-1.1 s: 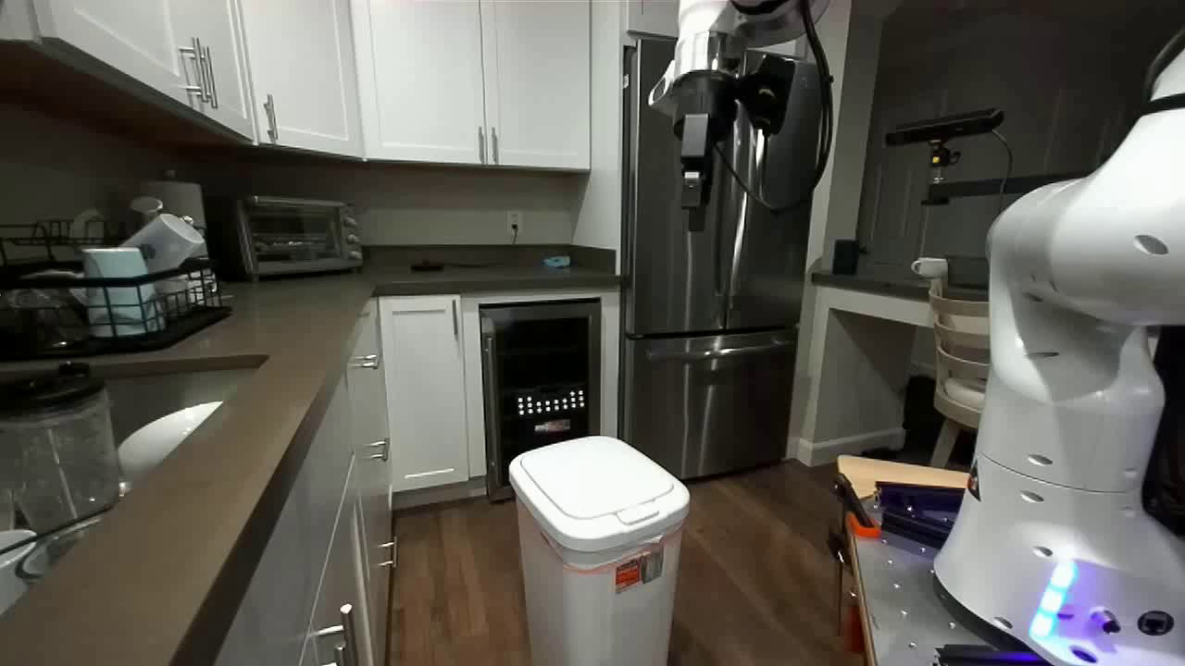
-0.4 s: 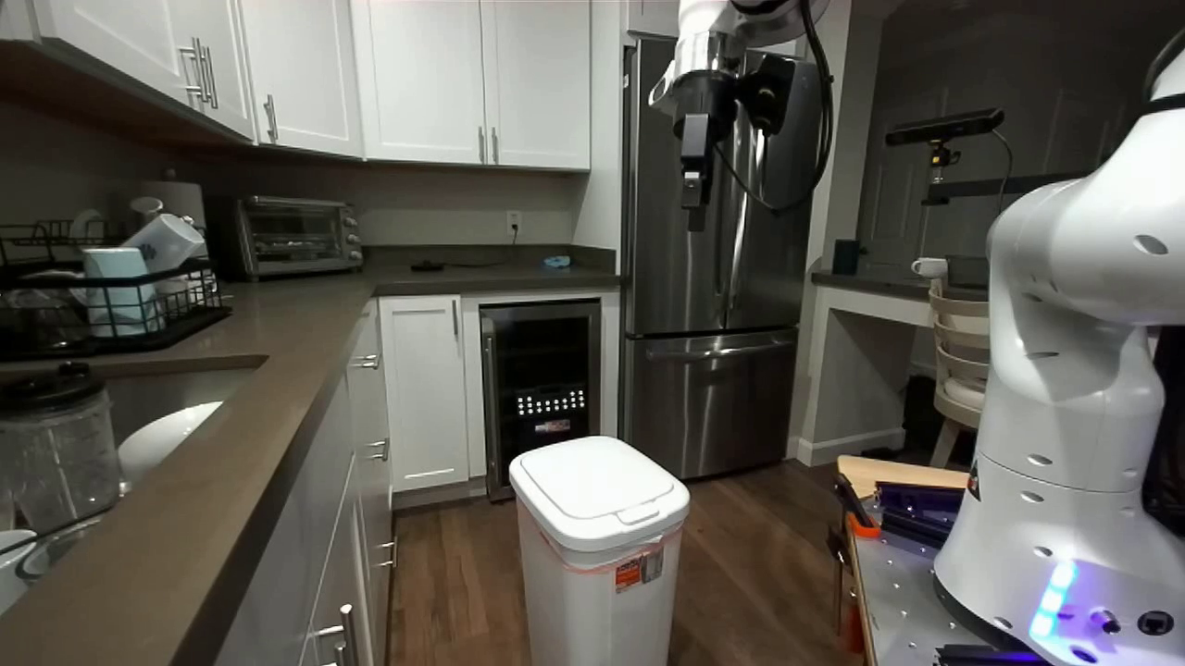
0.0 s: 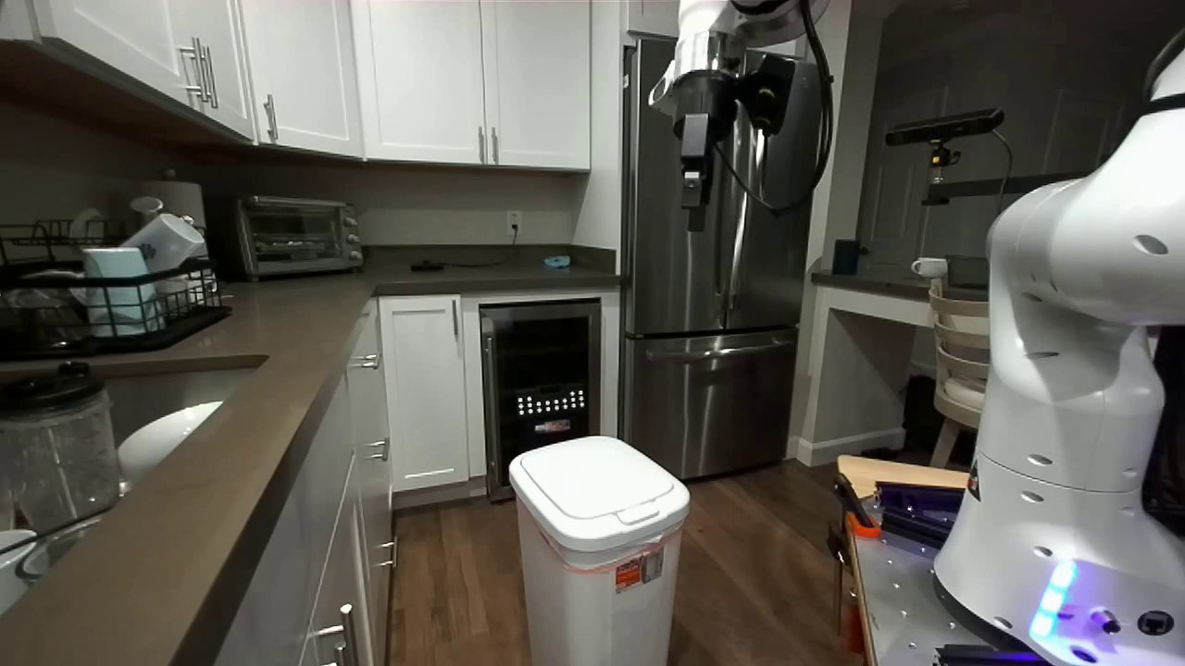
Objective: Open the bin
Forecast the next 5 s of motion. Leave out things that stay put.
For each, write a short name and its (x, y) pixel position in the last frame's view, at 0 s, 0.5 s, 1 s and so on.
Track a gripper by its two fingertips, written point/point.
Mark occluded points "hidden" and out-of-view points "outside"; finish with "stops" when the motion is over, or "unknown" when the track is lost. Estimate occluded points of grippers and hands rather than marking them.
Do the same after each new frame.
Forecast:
gripper: (697, 231)/(691, 211) (703, 230)/(696, 212) (710, 225)/(696, 215) (729, 331)/(707, 336) (729, 354)/(706, 363) (710, 356)/(685, 365) (687, 404)/(659, 421) (666, 452)/(634, 471) (660, 461)/(629, 479) (678, 468)/(647, 486) (668, 497)/(651, 506)

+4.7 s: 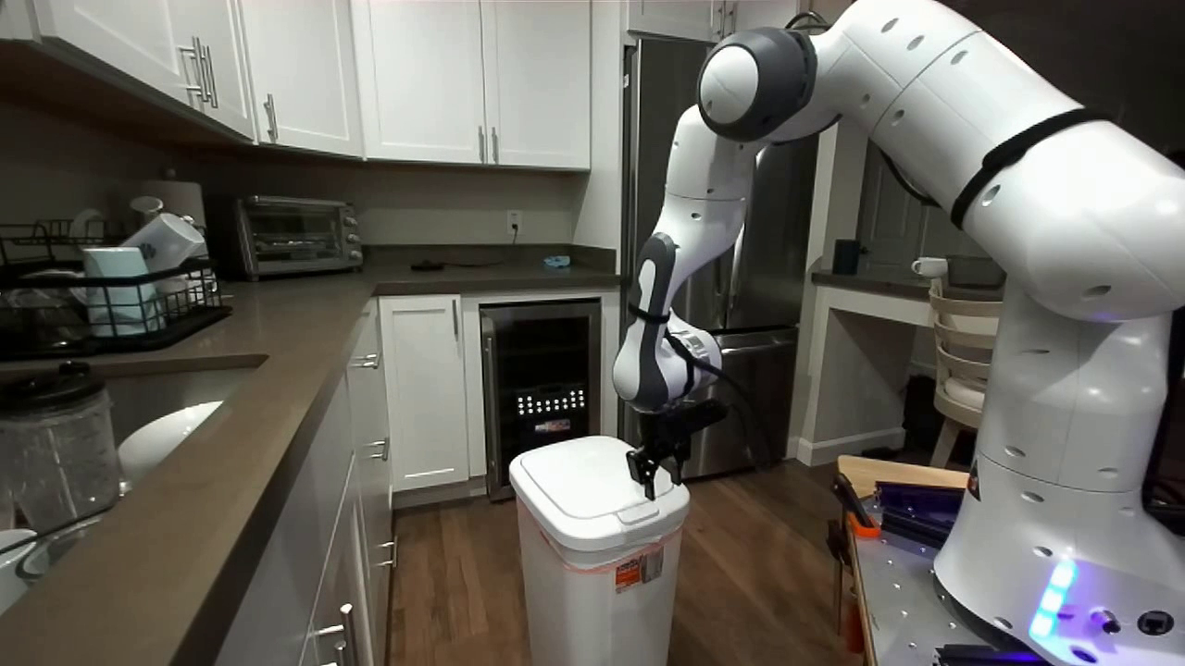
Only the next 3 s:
white bin lid: (594, 477) (594, 477) (594, 477) (594, 477) (580, 411) (565, 405) (563, 405)
gripper: (676, 482)/(651, 496) (663, 505)/(652, 510) (655, 516)/(646, 520) (646, 511)/(635, 517) (641, 514)/(641, 514) (629, 499)/(626, 500) (621, 450)/(601, 458)

